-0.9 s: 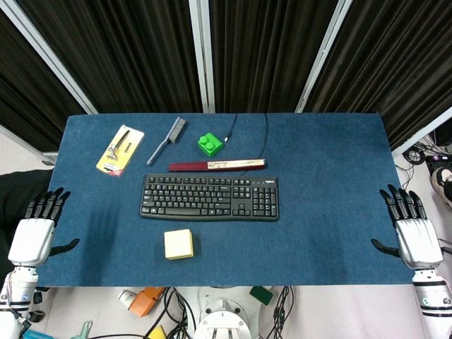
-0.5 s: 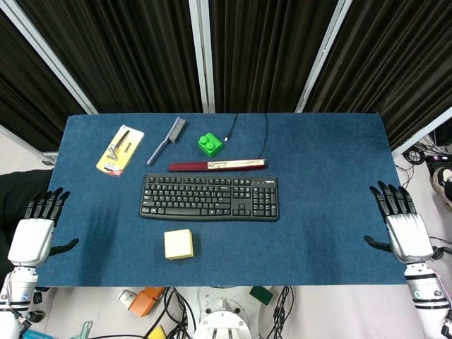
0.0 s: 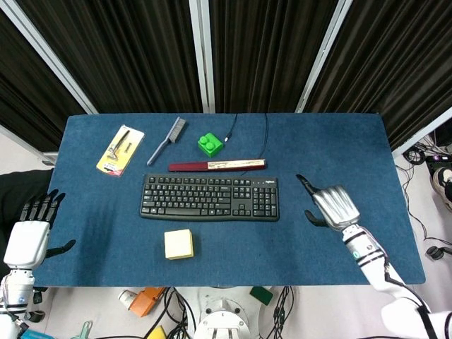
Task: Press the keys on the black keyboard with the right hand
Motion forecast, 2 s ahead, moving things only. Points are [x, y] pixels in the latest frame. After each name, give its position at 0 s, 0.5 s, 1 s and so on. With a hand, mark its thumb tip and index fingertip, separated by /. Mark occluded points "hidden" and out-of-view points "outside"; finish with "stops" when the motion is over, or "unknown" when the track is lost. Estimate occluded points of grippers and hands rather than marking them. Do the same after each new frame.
left hand: [75, 241]/[65, 194] [72, 242]/[61, 196] [70, 243]/[58, 197] stops
right hand: [306, 210]/[297, 175] [258, 205]/[253, 182] [234, 204]/[230, 186] [234, 200]/[230, 181] [253, 182]/[248, 158]

